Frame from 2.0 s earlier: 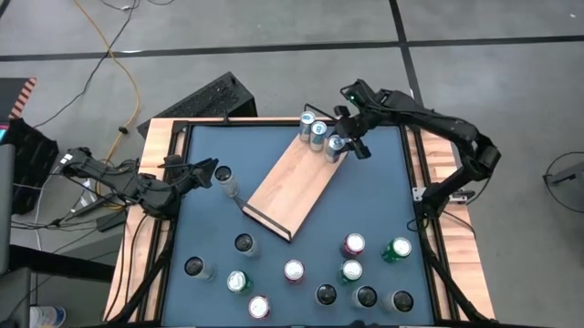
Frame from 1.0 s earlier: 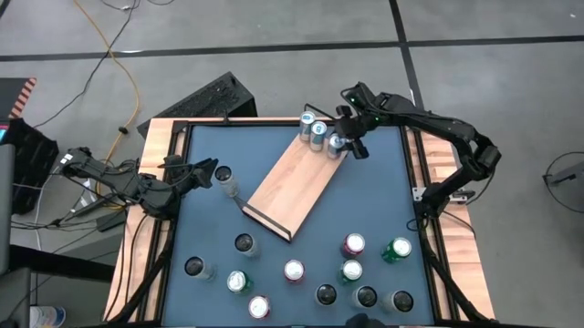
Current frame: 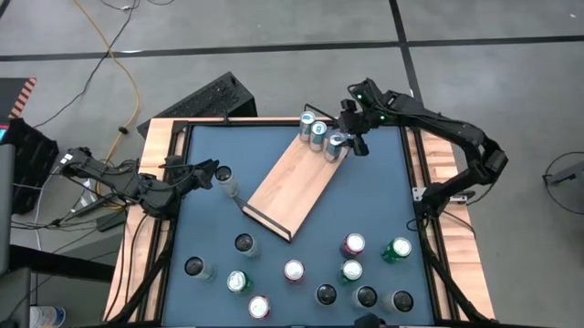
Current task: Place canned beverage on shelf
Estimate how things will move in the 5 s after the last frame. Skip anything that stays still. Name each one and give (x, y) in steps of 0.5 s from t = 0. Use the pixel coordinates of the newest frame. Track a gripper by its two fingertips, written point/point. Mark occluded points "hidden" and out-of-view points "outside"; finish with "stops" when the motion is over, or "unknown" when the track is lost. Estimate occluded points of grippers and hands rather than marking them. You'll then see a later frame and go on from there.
robot's right gripper: (335, 144)/(332, 128) (352, 140)/(352, 136) (345, 151)/(345, 151) (341, 148)/(341, 148) (339, 142)/(339, 142) (340, 134)/(340, 134) (340, 133)/(340, 133) (338, 130)/(338, 130) (330, 143)/(330, 143) (339, 142)/(339, 142) (324, 157)/(324, 157)

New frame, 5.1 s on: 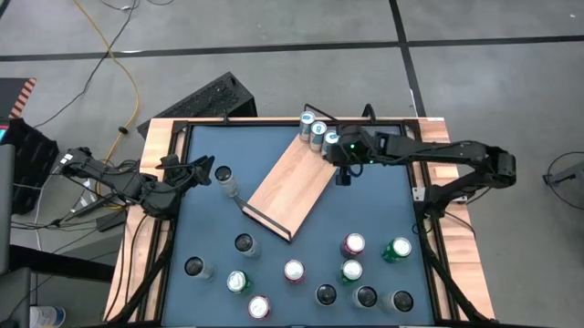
robot's left gripper: (208, 155)/(214, 156) (208, 155)/(214, 157) (208, 156)/(215, 157) (211, 158)/(217, 159) (210, 157)/(215, 158) (209, 157)/(215, 158) (209, 157)/(215, 158) (209, 157)/(215, 158) (209, 157)/(215, 158) (209, 157)/(215, 158) (215, 164)/(221, 166)
robot's right gripper: (322, 156)/(322, 156) (330, 150)/(330, 150) (337, 146)/(337, 146) (336, 151)/(336, 151) (322, 146)/(322, 146) (311, 135)/(311, 135) (310, 138)/(310, 138) (313, 134)/(313, 134) (314, 133)/(314, 133) (319, 131)/(319, 131) (365, 175)/(365, 165)

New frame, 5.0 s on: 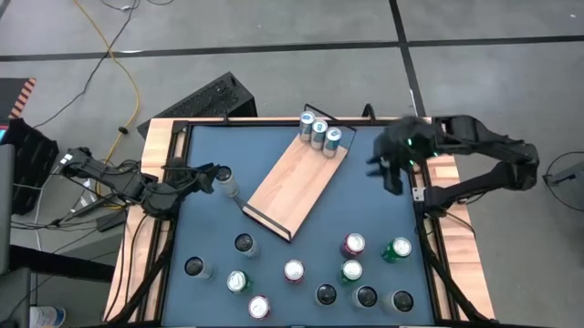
green soda can: (396, 250) (396, 250) (396, 250) (396, 250) (396, 250) (396, 250) (395, 250) (395, 250) (385, 233) (364, 193) (337, 172)
robot's left gripper: (215, 164)/(221, 166) (222, 173)/(227, 177) (224, 177)/(229, 180) (227, 180)/(233, 183) (227, 180)/(233, 183) (226, 179)/(232, 181) (226, 179)/(232, 182) (226, 179)/(232, 182) (226, 179)/(232, 181) (225, 177)/(231, 180) (223, 173)/(229, 174)
robot's right gripper: (365, 175)/(365, 165) (402, 226)/(405, 212) (410, 251)/(410, 235) (408, 261)/(408, 238) (407, 253)/(401, 231) (411, 262)/(397, 242) (404, 259)/(392, 239) (398, 256)/(390, 242) (391, 243)/(384, 229) (374, 197)/(367, 183) (336, 171)/(327, 160)

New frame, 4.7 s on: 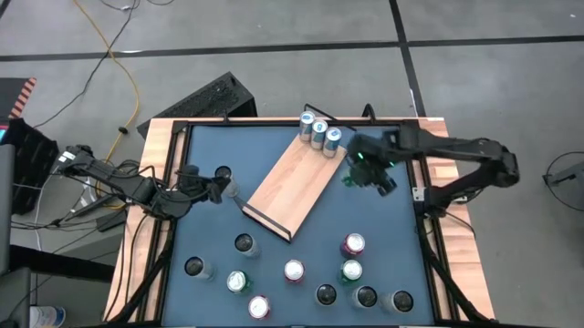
green soda can: (354, 174) (326, 170) (319, 167) (318, 164) (317, 162) (317, 163) (316, 165) (316, 169) stops
robot's right gripper: (361, 179)/(353, 168) (330, 173)/(319, 164) (325, 168)/(314, 161) (328, 165)/(315, 157) (325, 165)/(312, 155) (326, 164)/(312, 156) (324, 169)/(311, 159) (325, 172)/(310, 160) (321, 167)/(306, 150) (329, 176)/(326, 164) (323, 183)/(323, 183)

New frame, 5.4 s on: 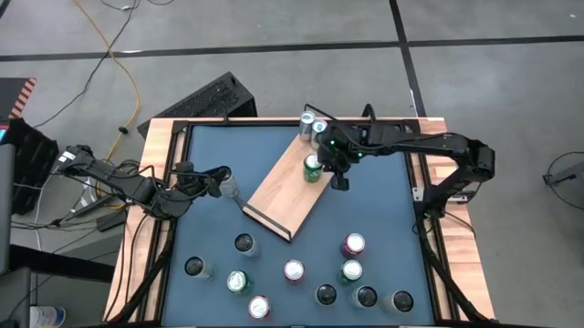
green soda can: (312, 169) (307, 164) (306, 164) (306, 163) (304, 156) (302, 154) (302, 152) (301, 148) stops
robot's right gripper: (322, 169)/(322, 169) (316, 163)/(316, 163) (308, 171)/(308, 171) (310, 171)/(310, 171) (310, 157)/(310, 157) (304, 163)/(304, 163) (305, 155)/(305, 155) (300, 150)/(300, 150) (304, 155)/(304, 155) (303, 148)/(303, 148) (307, 153)/(307, 153)

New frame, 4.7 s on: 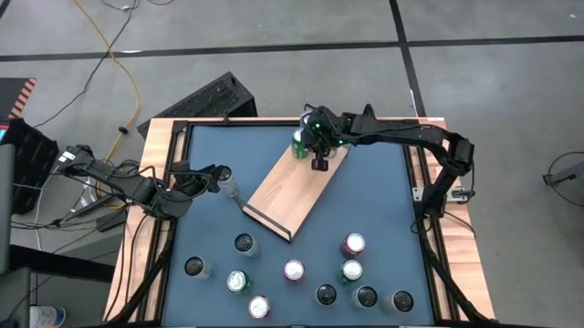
robot's left gripper: (217, 164)/(223, 166) (218, 166)/(224, 167) (220, 169)/(227, 171) (224, 174)/(230, 178) stops
robot's right gripper: (304, 147)/(304, 147) (324, 158)/(324, 158) (368, 205)/(364, 198) (375, 254)/(362, 235) (368, 265)/(351, 249) (367, 282)/(345, 267) (361, 283)/(339, 269) (361, 280)/(340, 265) (362, 280)/(341, 263) (357, 280)/(337, 263) (353, 283)/(334, 265)

